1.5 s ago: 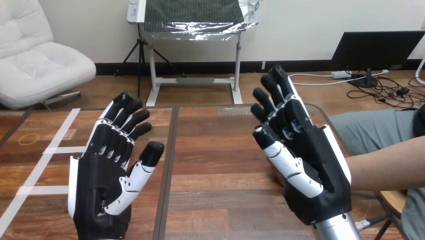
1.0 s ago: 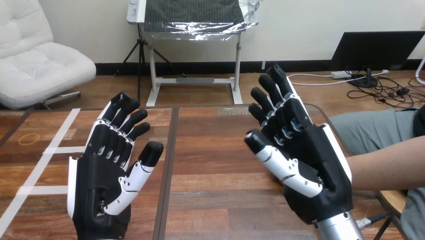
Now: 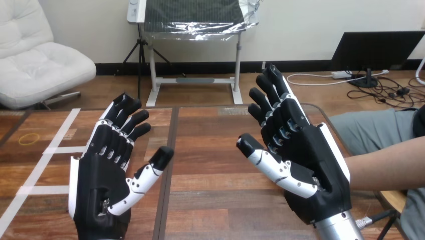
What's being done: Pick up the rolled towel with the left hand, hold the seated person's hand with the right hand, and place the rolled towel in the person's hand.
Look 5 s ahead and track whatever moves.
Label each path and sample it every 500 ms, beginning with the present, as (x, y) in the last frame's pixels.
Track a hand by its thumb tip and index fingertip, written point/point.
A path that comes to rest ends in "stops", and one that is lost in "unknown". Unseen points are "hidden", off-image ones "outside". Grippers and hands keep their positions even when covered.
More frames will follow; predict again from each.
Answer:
left robot hand: (169, 150)/(125, 95) (166, 155)/(115, 100) (163, 160)/(106, 106) (156, 162)/(89, 109) (131, 149)/(49, 96) (119, 129)/(37, 76) (126, 132)/(53, 89) (132, 135)/(69, 102) (140, 137)/(85, 108) (148, 138)/(100, 109) (148, 144)/(103, 113)
right robot hand: (241, 139)/(271, 66) (242, 140)/(271, 68) (242, 141)/(271, 71) (243, 143)/(272, 74) (242, 143)/(272, 74) (239, 146)/(269, 74) (238, 147)/(267, 75) (237, 148)/(266, 76) (236, 148)/(265, 78) stops

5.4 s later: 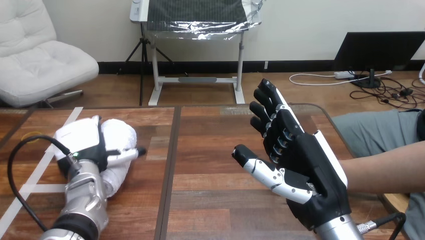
rolled white towel: (109, 159) (109, 158) (108, 157) (108, 157) (109, 157) (110, 157) (111, 157) (113, 157) (123, 154) (139, 151) (154, 148)
left robot hand: (144, 151)/(99, 119) (137, 159)/(94, 128) (134, 163)/(90, 134) (133, 164)/(88, 138) (130, 167)/(88, 139) (126, 169)/(89, 140) (123, 172)/(91, 140) (122, 175)/(95, 140) (133, 173)/(106, 139) (150, 168)/(122, 137) (168, 163)/(137, 134)

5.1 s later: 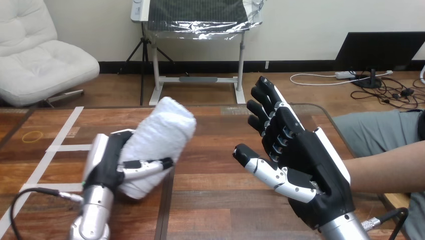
rolled white towel: (157, 147) (172, 152) (182, 155) (190, 143) (196, 125) (200, 110) stops
left robot hand: (171, 162)/(140, 134) (188, 167)/(155, 138) (199, 169)/(165, 140) (207, 160)/(173, 130) (214, 144)/(178, 111) (219, 131)/(182, 95) stops
right robot hand: (237, 149)/(262, 78) (237, 149)/(262, 79) (237, 151)/(262, 80) (246, 164)/(271, 88) (273, 168)/(291, 88) (302, 165)/(311, 85) (321, 174)/(317, 101) (336, 193)/(321, 128) (350, 205)/(329, 144) (355, 208)/(332, 150) (358, 210)/(339, 154)

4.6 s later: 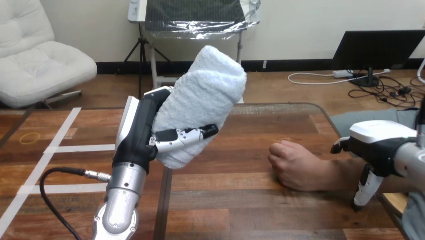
rolled white towel: (199, 107) (199, 107) (199, 108) (199, 109) (202, 109) (206, 114) (210, 123) (214, 131) (217, 139) (218, 142) (216, 145)
left robot hand: (217, 129)/(181, 92) (217, 129)/(181, 93) (217, 129)/(181, 93) (217, 130)/(181, 94) (219, 130)/(184, 94) (222, 135)/(189, 100) (225, 143)/(195, 109) (228, 152)/(201, 118) (232, 157)/(206, 124) (232, 160)/(207, 127) (230, 163)/(206, 130)
right robot hand: (356, 209)/(333, 151) (359, 210)/(341, 155) (360, 211)/(347, 157) (358, 209)/(349, 158) (354, 210)/(347, 159) (351, 208)/(343, 159) (348, 206)/(340, 158) (346, 203)/(337, 157) (345, 203)/(338, 157) (348, 206)/(341, 158) (349, 200)/(343, 154)
person's hand: (282, 141)/(272, 151) (282, 141)/(272, 151) (282, 141)/(272, 151) (282, 141)/(273, 151) (283, 141)/(273, 151) (282, 141)/(273, 150) (281, 141)/(272, 150) (280, 141)/(270, 149) (279, 140)/(267, 151) (270, 140)/(257, 156) (270, 133)/(258, 141)

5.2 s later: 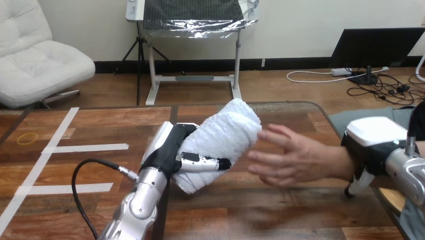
rolled white towel: (216, 146) (220, 140) (226, 134) (235, 128) (244, 122) (252, 118) (253, 117) (254, 117) (255, 118) (256, 117) (259, 119)
left robot hand: (230, 164)/(206, 130) (233, 159)/(210, 125) (238, 155)/(217, 118) (247, 150)/(228, 111) (257, 145)/(237, 106) (266, 141)/(246, 102) (267, 141)/(246, 102) (269, 141)/(247, 102) (270, 141)/(248, 103) (271, 141)/(249, 103) (273, 144)/(254, 104)
right robot hand: (347, 196)/(343, 149) (343, 189)/(340, 142) (339, 185)/(337, 135) (337, 184)/(334, 132) (337, 183)/(334, 131) (338, 181)/(336, 129) (340, 179)/(338, 127) (341, 179)/(339, 127) (342, 180)/(339, 127) (345, 181)/(340, 127) (336, 175)/(326, 117)
person's hand: (268, 126)/(258, 134) (267, 119)/(252, 123) (267, 113)/(247, 113) (270, 109)/(249, 105) (277, 104)/(257, 97) (286, 99)/(267, 91) (286, 98)/(268, 90) (287, 98)/(268, 89) (288, 99)/(269, 90) (289, 98)/(271, 89) (293, 100)/(275, 91)

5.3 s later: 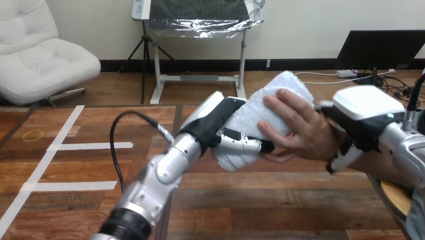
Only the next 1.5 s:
rolled white towel: (262, 121) (262, 115) (256, 115) (260, 107)
left robot hand: (274, 147)/(258, 105) (268, 141)/(254, 98) (240, 145)/(236, 103) (196, 147)/(189, 108)
right robot hand: (329, 170)/(316, 109) (327, 168)/(312, 95) (338, 174)/(319, 101) (348, 174)/(335, 99)
person's hand: (295, 101)/(278, 93) (299, 94)/(282, 85) (295, 94)/(276, 86) (300, 86)/(281, 77)

